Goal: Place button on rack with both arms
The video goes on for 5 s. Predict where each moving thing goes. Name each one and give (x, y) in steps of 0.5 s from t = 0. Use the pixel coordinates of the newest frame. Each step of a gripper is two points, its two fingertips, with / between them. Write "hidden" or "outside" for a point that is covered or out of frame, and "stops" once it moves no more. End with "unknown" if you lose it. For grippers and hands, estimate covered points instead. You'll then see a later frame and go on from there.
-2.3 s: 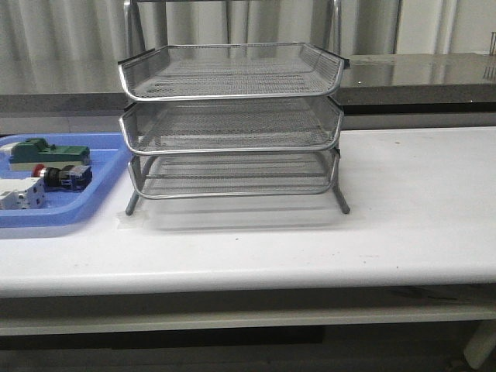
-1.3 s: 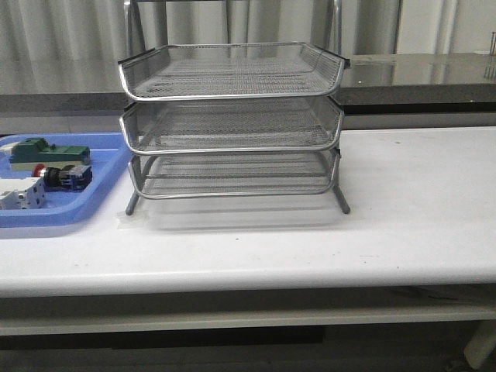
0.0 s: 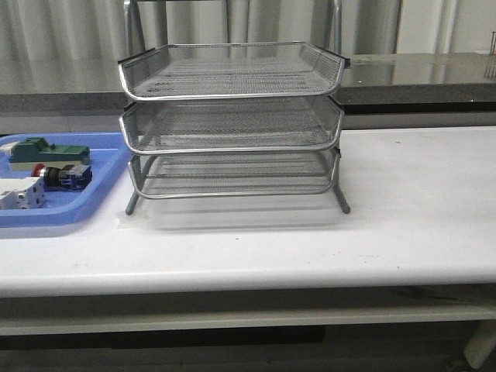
middle wire mesh tray: (232, 125) (232, 125) (232, 125) (232, 125) (232, 125) (232, 125) (231, 126) (230, 133) (229, 146) stops
robot's right gripper: outside outside (433, 69)/(475, 100) (343, 95)/(372, 122) (319, 121)/(345, 145) (306, 135)/(330, 157) (308, 141)/(314, 147) (319, 163)/(324, 169) (338, 186)/(344, 192) (334, 183)/(351, 199) (364, 154)/(387, 171)

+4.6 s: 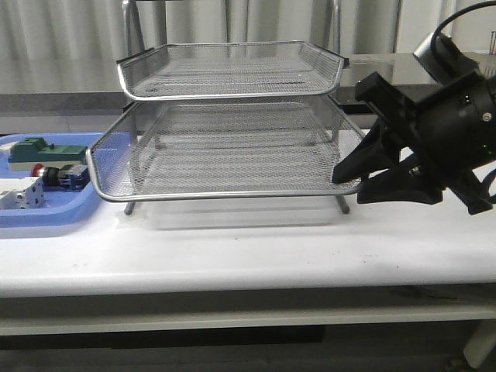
robot's right gripper: (337, 181)/(357, 200) (376, 137)/(400, 153) outside outside outside outside stops

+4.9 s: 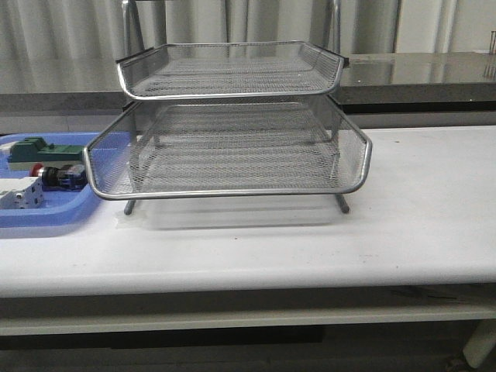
red-capped push button: (62, 177) (62, 177) (62, 177) (62, 177) (62, 177) (61, 177) (59, 177) (55, 163) (41, 113) (20, 50) (15, 9)
robot's left gripper: outside outside (23, 97)/(36, 117) (49, 141)/(61, 159) (58, 161)/(69, 179) (62, 175)/(72, 193) (65, 178)/(74, 193) (66, 171)/(72, 181) (51, 110)/(62, 119) (19, 46)/(35, 54) (17, 1)/(35, 3)

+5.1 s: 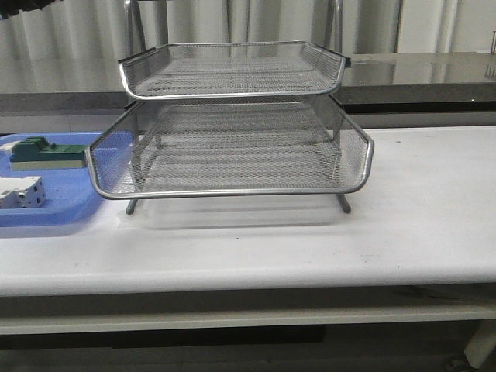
red-capped push button: (15, 2) (150, 48) (219, 119) (231, 146) (236, 158) stops
robot's left gripper: outside (166, 31)/(181, 34) (247, 128)/(261, 136) (251, 149)/(266, 158) (245, 147)/(272, 164) (250, 98)/(282, 108) outside outside outside outside outside

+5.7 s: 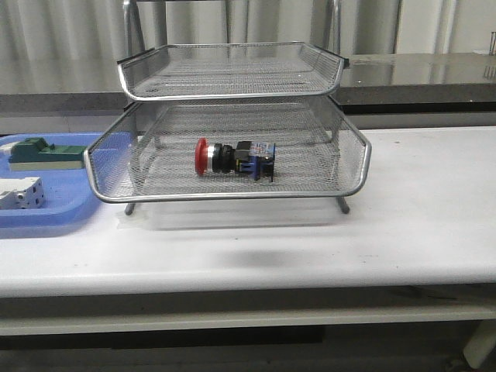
middle wire mesh tray: (228, 150) (228, 150) (228, 150) (228, 150) (228, 150) (228, 149) (230, 142) (231, 132) (231, 129) (231, 125) (231, 123)
red-capped push button: (236, 158) (236, 158) (236, 158) (236, 158) (236, 158) (236, 157) (236, 148) (236, 135) (236, 131) (236, 126) (236, 123)
robot's right gripper: outside outside outside outside (309, 226)/(309, 226) (258, 245)/(258, 245) (257, 205)/(257, 205) (278, 181)/(278, 181) (282, 163)/(282, 163) (298, 141)/(298, 141) (468, 100)/(468, 100)

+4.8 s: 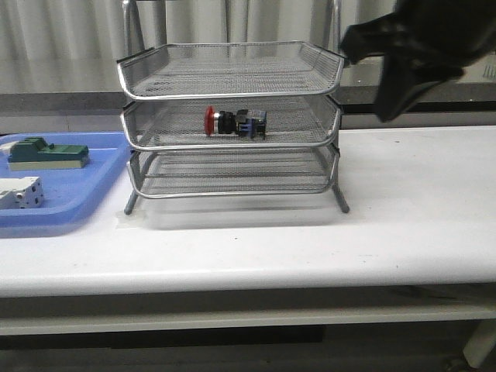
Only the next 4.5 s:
robot's right gripper: (380, 114)/(380, 114) outside outside outside outside outside outside stops

